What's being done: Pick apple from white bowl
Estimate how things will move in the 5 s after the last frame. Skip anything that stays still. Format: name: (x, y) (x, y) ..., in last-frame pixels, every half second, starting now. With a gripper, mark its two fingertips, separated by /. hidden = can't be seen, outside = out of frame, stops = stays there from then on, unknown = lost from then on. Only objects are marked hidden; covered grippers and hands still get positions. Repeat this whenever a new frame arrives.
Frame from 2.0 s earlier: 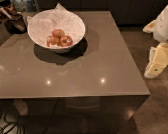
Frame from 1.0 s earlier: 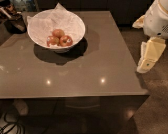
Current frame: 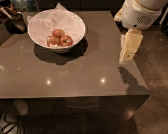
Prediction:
robot gripper with yellow fingers: (123, 63)/(115, 20) (108, 55)/(101, 12) (101, 49)/(95, 9) (89, 39)/(85, 14) (83, 35)/(80, 16) (79, 34)/(76, 16) (76, 33)/(74, 14) (78, 33)/(76, 15) (80, 33)/(79, 16) (79, 33)/(80, 17) (75, 33)/(76, 16)

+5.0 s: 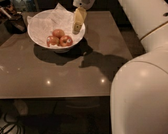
robot gripper with yellow fingers: (75, 33)/(76, 16) (71, 32)/(72, 14) (69, 29)/(69, 20) (67, 36)/(68, 24) (66, 39)/(68, 27) (66, 41)/(68, 29) (66, 42)/(67, 30) (65, 42)/(66, 29) (65, 42)/(66, 30) (64, 43)/(66, 30) (65, 45)/(66, 32)

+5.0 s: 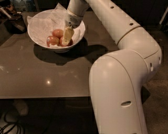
red apple with sticker: (66, 41) (66, 41) (66, 42) (65, 42) (65, 42) (64, 41) (64, 41) (63, 40) (63, 39) (63, 39) (62, 37)
robot gripper with yellow fingers: (65, 45)/(66, 32) (65, 47)/(67, 33) (65, 48)/(67, 34) (65, 48)/(67, 35) (64, 48)/(67, 35) (64, 48)/(66, 36) (63, 47)/(66, 35) (62, 46)/(65, 35) (62, 44)/(65, 34) (62, 44)/(64, 33) (61, 43)/(64, 32)

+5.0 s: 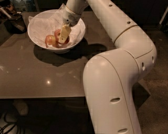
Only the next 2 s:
red apple with sticker: (62, 37) (60, 33) (58, 29) (55, 25) (53, 21)
robot gripper with yellow fingers: (61, 43)/(64, 32) (59, 39)/(62, 29) (57, 36)/(60, 25) (54, 32)/(57, 21) (51, 28)/(55, 17)

